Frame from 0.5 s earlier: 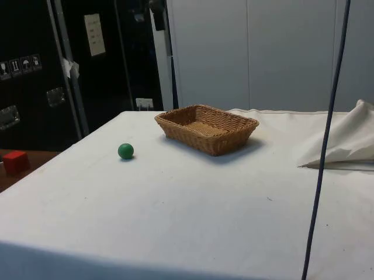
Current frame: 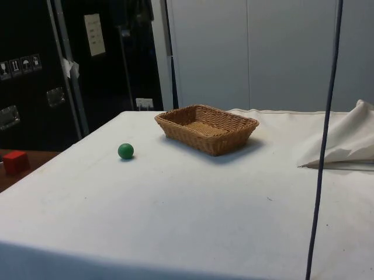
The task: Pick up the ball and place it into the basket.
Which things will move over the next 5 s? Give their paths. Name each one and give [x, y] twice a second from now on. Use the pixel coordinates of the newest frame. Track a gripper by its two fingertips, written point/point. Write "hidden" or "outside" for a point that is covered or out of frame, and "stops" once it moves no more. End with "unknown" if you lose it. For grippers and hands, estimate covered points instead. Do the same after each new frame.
green ball: [126, 151] [126, 151] [126, 151] [126, 151] [126, 151] [126, 151] [126, 151] [126, 149] [128, 139] [133, 123] [144, 102]
black robot gripper: [127, 49]/[146, 43] [121, 66]/[139, 60] [116, 84]/[132, 76] [112, 102]/[127, 94] [114, 122]/[128, 112] [117, 141]/[129, 130] [118, 155]/[129, 143] [121, 158]/[129, 148] [125, 150]/[130, 142] [130, 133]/[135, 126] [141, 112]/[145, 106]

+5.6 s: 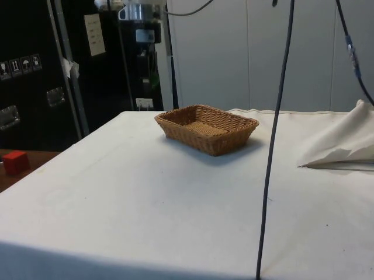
green ball: [151, 79] [162, 80] [183, 99] [200, 105] [212, 117] [213, 126] [211, 124] [215, 123] stops
black robot gripper: [147, 89]/[153, 83] [158, 90]/[164, 84] [179, 110]/[183, 103] [198, 115]/[201, 108] [209, 125]/[212, 118] [211, 126]/[213, 118] [208, 123]/[213, 115] [200, 106]/[206, 101] [190, 101]/[198, 96] [180, 103]/[190, 97] [170, 105]/[181, 98]

